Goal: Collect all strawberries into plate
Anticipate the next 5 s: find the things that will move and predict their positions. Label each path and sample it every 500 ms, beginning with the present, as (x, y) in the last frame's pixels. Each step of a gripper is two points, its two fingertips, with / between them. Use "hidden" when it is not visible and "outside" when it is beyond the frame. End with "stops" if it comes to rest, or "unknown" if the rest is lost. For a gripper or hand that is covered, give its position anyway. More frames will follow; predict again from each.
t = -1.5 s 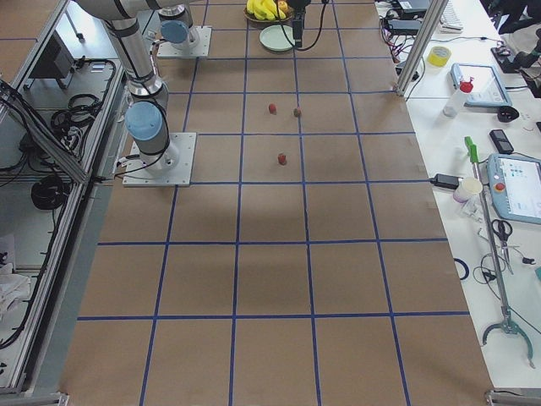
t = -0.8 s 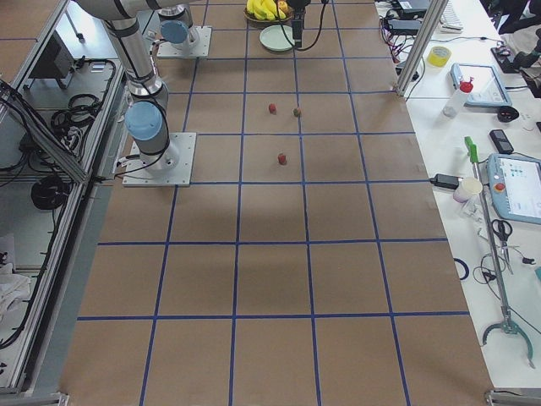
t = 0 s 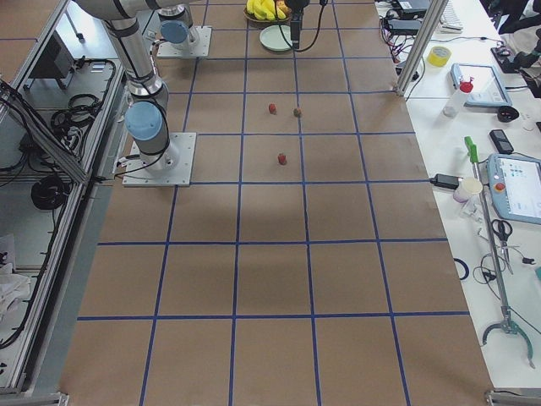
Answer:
red strawberry: (272, 108) (272, 108) (272, 108) (272, 108) (272, 108) (272, 108) (274, 106) (276, 99) (276, 88) hidden hidden
robot's right gripper: (299, 31)/(297, 48) (295, 30)/(293, 46) (281, 48)/(279, 63) (275, 76)/(272, 89) (269, 96)/(266, 108) (270, 103)/(267, 114) (271, 104)/(269, 113) (277, 99)/(275, 104) (273, 77)/(271, 83) (275, 68)/(273, 76) (286, 70)/(282, 85)

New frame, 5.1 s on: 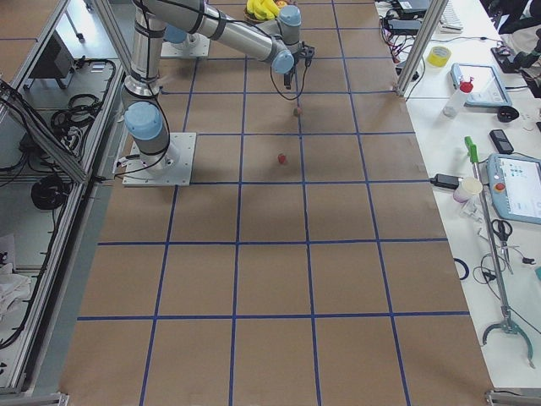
dark red strawberry with green top: (297, 112) (297, 112) (297, 112) (296, 107) (295, 97) (293, 87) (291, 81) (288, 81) (285, 81) (285, 81) hidden
robot's right gripper: (292, 74)/(288, 88) (303, 96)/(299, 110) (298, 106)/(295, 117) (297, 108)/(295, 117) (299, 108)/(297, 113) (301, 93)/(299, 99) (286, 75)/(284, 80) (278, 75)/(276, 80) (282, 70)/(279, 84) (294, 85)/(292, 99) (295, 118)/(294, 135)

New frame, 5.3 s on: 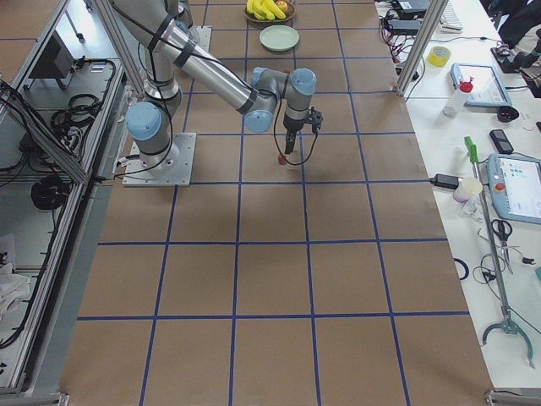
red strawberry: (281, 158) (281, 158) (281, 158) (281, 158) (281, 158) hidden hidden hidden hidden hidden (265, 75)
robot's right gripper: (290, 134)/(288, 152) (284, 143)/(281, 160) (284, 147)/(282, 162) (284, 151)/(282, 164) (283, 156)/(282, 164) (287, 148)/(287, 155) (287, 104)/(287, 110) (276, 72)/(276, 78) (269, 69)/(269, 75) (270, 67)/(269, 78) (276, 59)/(274, 75)

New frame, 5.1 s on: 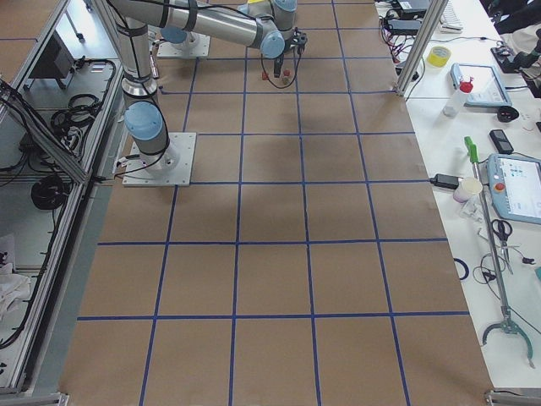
robot's right gripper: (278, 60)/(276, 76) (289, 59)/(286, 74) (305, 44)/(301, 59) (312, 38)/(308, 54) (315, 35)/(311, 52) (316, 37)/(313, 54) (317, 40)/(313, 57) (316, 44)/(312, 60) (316, 43)/(312, 60) (317, 37)/(313, 54) (313, 27)/(309, 44)

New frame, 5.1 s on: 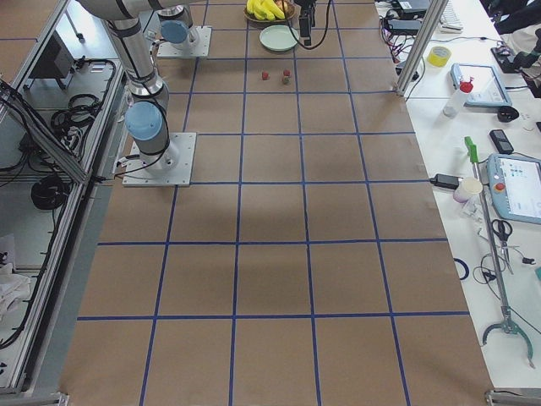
robot's left gripper: outside outside outside outside (295, 1)/(293, 11) (295, 26)/(294, 33) (292, 48)/(291, 56) (290, 62)/(289, 70) (287, 69)/(286, 75) (292, 68)/(291, 71) (305, 39)/(304, 42)
robot's right gripper: (312, 28)/(308, 45) (310, 33)/(311, 50) (310, 39)/(313, 55) (308, 38)/(311, 54) (304, 37)/(307, 52) stops

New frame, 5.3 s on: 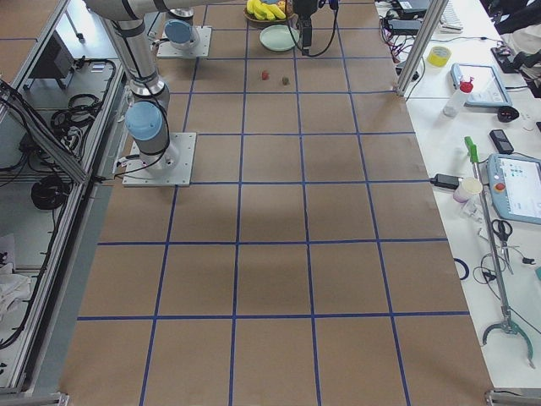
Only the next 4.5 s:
dark red strawberry with green top: (285, 81) (285, 81) (285, 81) (285, 81) (285, 81) (285, 81) (285, 81) (286, 80) (295, 67) (301, 59)
robot's left gripper: (299, 26)/(298, 30) (284, 30)/(283, 33) (283, 27)/(281, 33) (295, 25)/(289, 34) (299, 43)/(295, 53) (295, 63)/(291, 72) (290, 73)/(286, 81) (288, 78)/(286, 83) (292, 76)/(291, 79) (303, 47)/(302, 50)

